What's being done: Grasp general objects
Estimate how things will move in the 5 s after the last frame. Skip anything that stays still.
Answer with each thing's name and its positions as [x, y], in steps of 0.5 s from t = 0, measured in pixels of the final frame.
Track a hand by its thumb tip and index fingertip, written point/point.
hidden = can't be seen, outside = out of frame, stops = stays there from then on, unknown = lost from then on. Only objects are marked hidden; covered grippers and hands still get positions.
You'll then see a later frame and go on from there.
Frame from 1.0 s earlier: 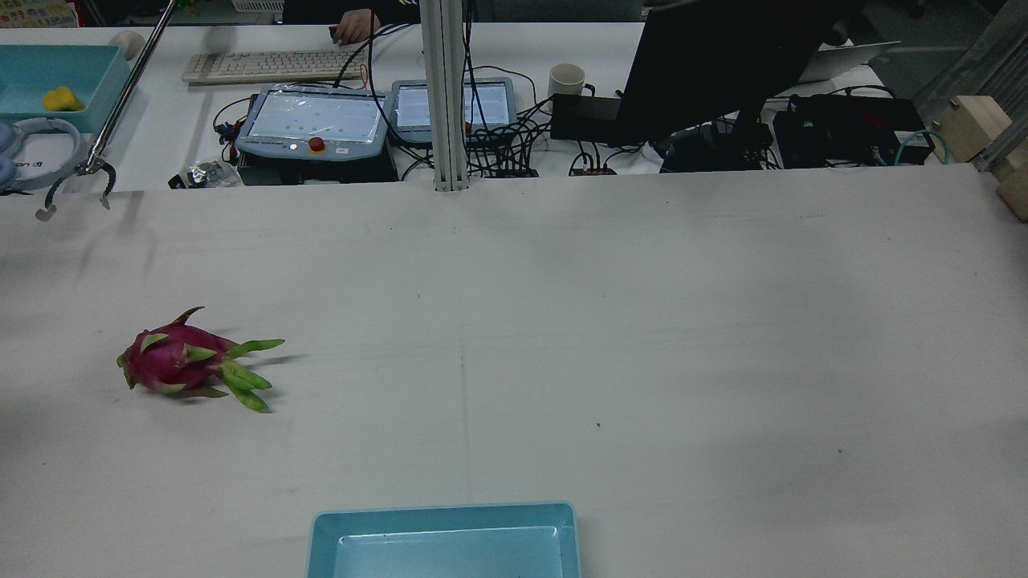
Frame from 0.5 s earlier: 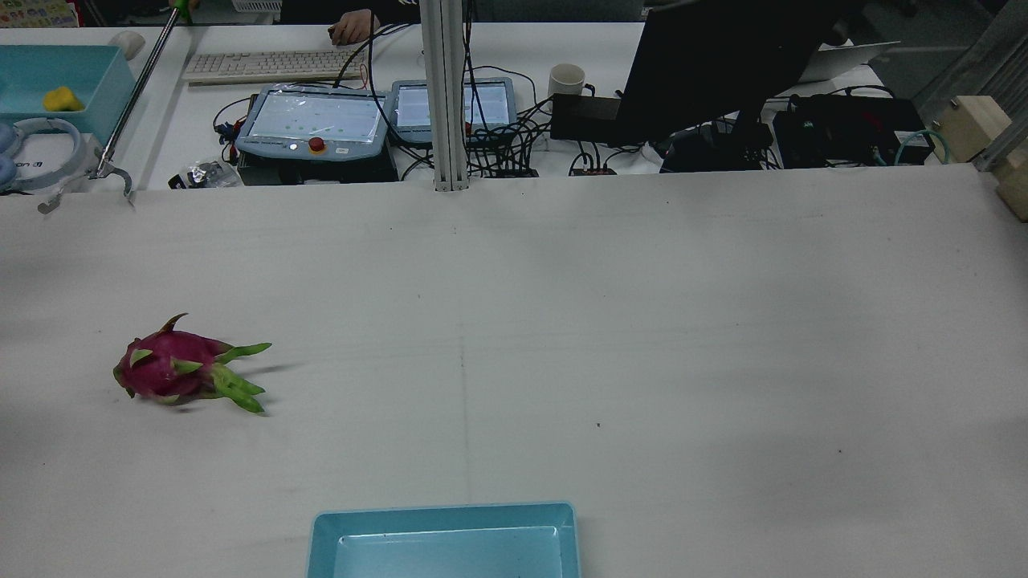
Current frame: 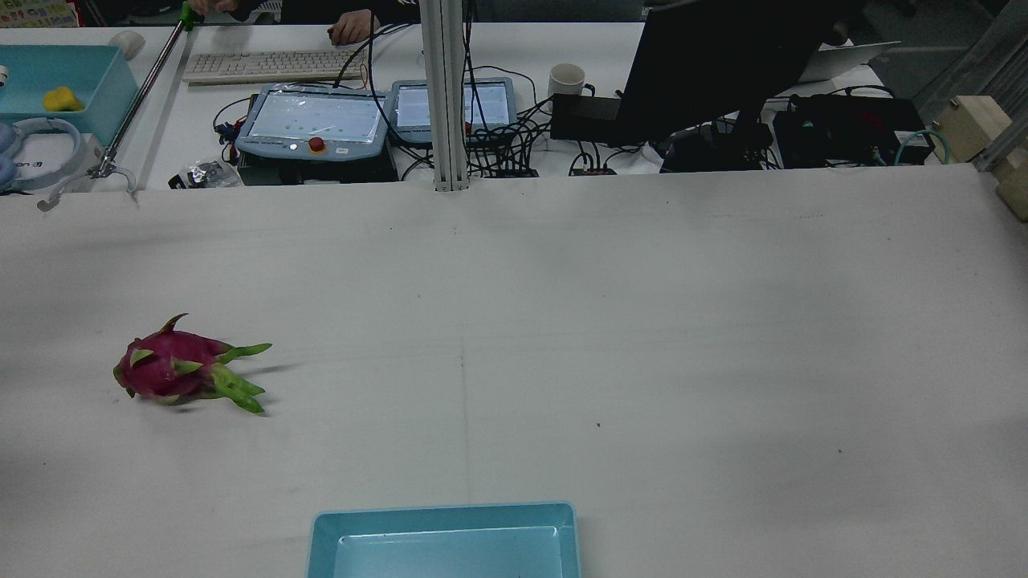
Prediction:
pink dragon fruit: [182, 366] [182, 366] [182, 366] [182, 366] [182, 366] [182, 366] [182, 366] [183, 368] [191, 369] [202, 367] [208, 368]
white five-fingered robot hand: outside [39, 286]/[122, 136] [125, 352]/[202, 204] [126, 375]/[209, 238] [97, 400]/[186, 272] [101, 411]/[193, 290] [107, 412]/[180, 304] [118, 416]/[171, 317] [143, 424]/[187, 321] [158, 421]/[199, 319] [160, 422]/[207, 319]
human hand on the left: [231, 8]/[207, 13] [309, 17]/[298, 35] stops

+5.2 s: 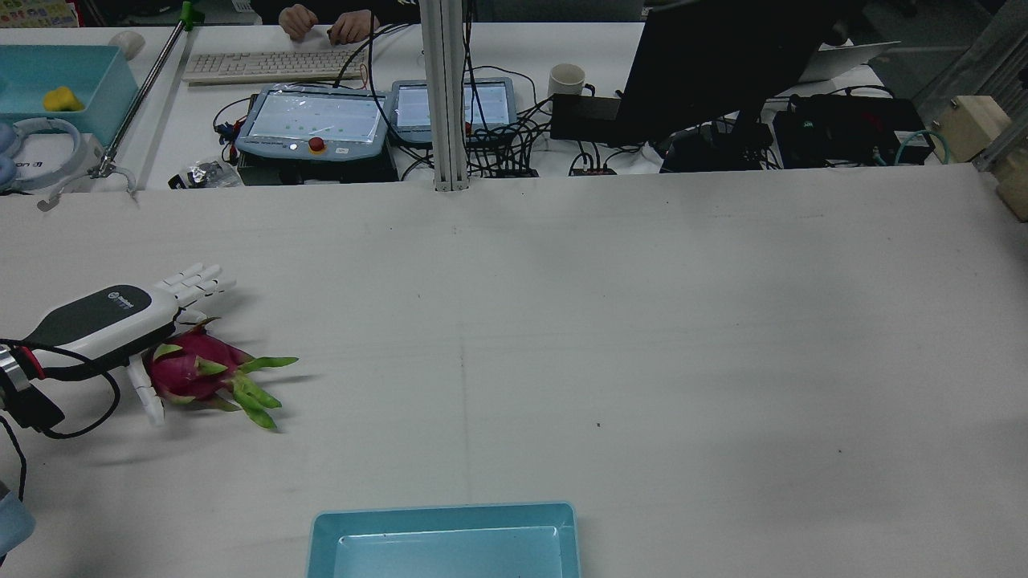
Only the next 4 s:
pink dragon fruit: [209, 369] [274, 344] [391, 433] [477, 516] [472, 554] [454, 560] stops
white five-fingered robot hand: [159, 422]/[209, 320] [240, 393]/[271, 290] [345, 481]/[403, 370] [422, 557]/[505, 455] [414, 576]/[517, 518] [393, 576]/[518, 506] [366, 491]/[491, 383] [321, 291]/[415, 190] [292, 165]/[368, 69]

